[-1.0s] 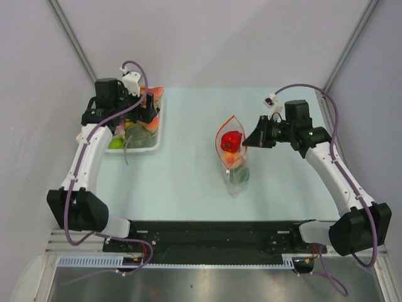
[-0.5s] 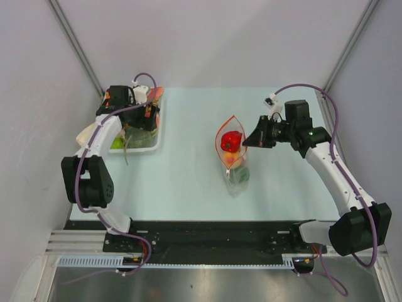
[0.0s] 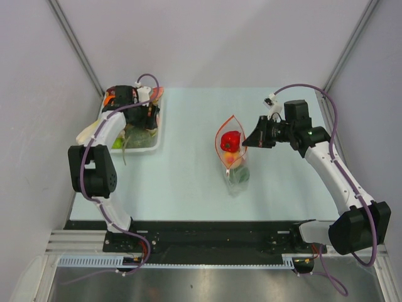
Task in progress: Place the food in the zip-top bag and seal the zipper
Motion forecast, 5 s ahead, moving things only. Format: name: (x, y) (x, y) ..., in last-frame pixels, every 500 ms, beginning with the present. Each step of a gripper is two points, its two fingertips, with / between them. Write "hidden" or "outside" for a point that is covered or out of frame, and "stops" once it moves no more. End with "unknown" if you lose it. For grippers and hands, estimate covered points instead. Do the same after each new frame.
orange-pink peach: (151, 123) (189, 124) (225, 137) (227, 158) (223, 165) hidden hidden (224, 180) (225, 180) stops
clear zip-top bag with red zipper: (233, 156) (233, 156) (234, 157) (231, 158) (229, 161) (223, 174) (224, 177) (222, 172) (221, 172) (219, 172) (218, 173)
red bell pepper: (231, 142) (231, 142) (231, 141) (229, 143) (225, 146) (208, 164) (206, 167) (205, 168) (204, 168) stops
green bell pepper: (239, 175) (239, 175) (239, 175) (238, 176) (238, 177) (234, 188) (234, 189) (238, 183) stops
robot's left gripper: (142, 123)/(156, 126) (152, 111)/(167, 119) (219, 134)/(227, 148) (210, 139)/(215, 161) (210, 161)/(203, 183) (220, 189)/(220, 189) (221, 184)/(221, 184) (233, 173)/(233, 173) (234, 176)/(234, 176) (234, 176)/(234, 176) (229, 164)/(232, 174)
robot's right gripper: (244, 144)/(244, 144) (243, 144)/(243, 144) (243, 145)/(243, 145) (241, 147)/(241, 147) (236, 153)/(236, 153) (224, 155)/(224, 155) (229, 153)/(239, 140) (250, 177)/(259, 158) (247, 180)/(254, 164) (244, 173)/(246, 167) (244, 171)/(244, 171)

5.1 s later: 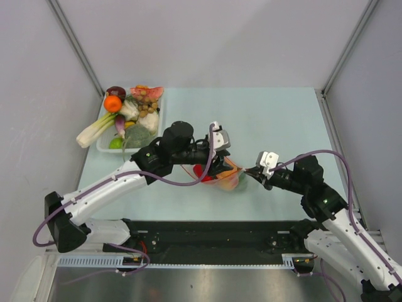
orange-pink peach: (228, 180) (229, 179) (229, 178) (230, 174) (231, 166) (231, 156) (231, 129) (229, 171) (232, 186) stops
clear zip-top bag with red zipper: (217, 173) (219, 174) (222, 174) (224, 175) (229, 177) (227, 164) (224, 132) (223, 159) (224, 175) stops
red bell pepper: (203, 172) (204, 171) (205, 169) (207, 170) (209, 169) (209, 156) (210, 130) (211, 165) (210, 181) stops
green bell pepper: (239, 181) (239, 180) (240, 180) (241, 182) (241, 191) (238, 178) (236, 139) (236, 145) (234, 154) stops
robot's left gripper: (230, 155)/(233, 168) (244, 157)/(245, 173) (246, 165)/(246, 167) (228, 162)/(229, 163) (195, 155)/(196, 156) (186, 146)/(186, 147) (191, 120)/(191, 120) (194, 180)/(194, 181) (196, 189)/(198, 196) (191, 167)/(200, 188) (155, 128)/(172, 137)
robot's right gripper: (244, 171)/(244, 171) (245, 168)/(245, 168) (246, 166)/(246, 166) (248, 165)/(248, 165) (258, 159)/(258, 159) (258, 152)/(258, 152) (254, 126)/(254, 126) (252, 172)/(252, 172) (254, 193)/(259, 174) (254, 177)/(267, 159) (266, 152)/(284, 148)

